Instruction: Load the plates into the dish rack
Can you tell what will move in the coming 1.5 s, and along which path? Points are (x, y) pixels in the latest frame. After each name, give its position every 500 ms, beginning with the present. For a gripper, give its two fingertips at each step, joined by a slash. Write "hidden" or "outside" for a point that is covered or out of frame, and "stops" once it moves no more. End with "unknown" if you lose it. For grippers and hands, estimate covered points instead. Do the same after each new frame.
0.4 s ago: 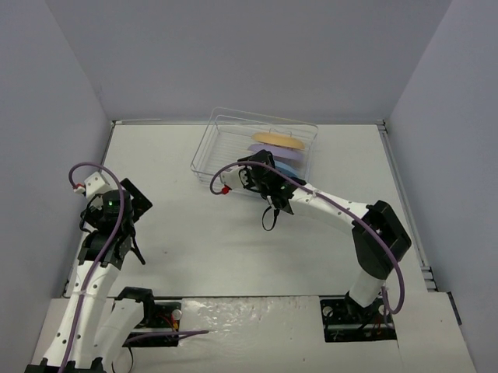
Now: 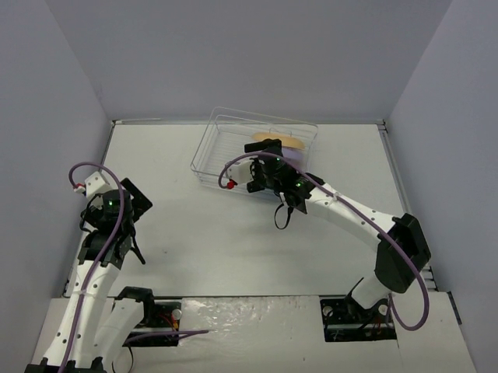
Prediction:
robot's left gripper: (113, 216)/(138, 197) (116, 215)/(142, 196) (121, 212)/(147, 195) (123, 211)/(149, 194)
robot's right gripper: (266, 167)/(265, 141) (254, 169)/(260, 135) (302, 137)/(336, 132) (348, 179)/(374, 197)

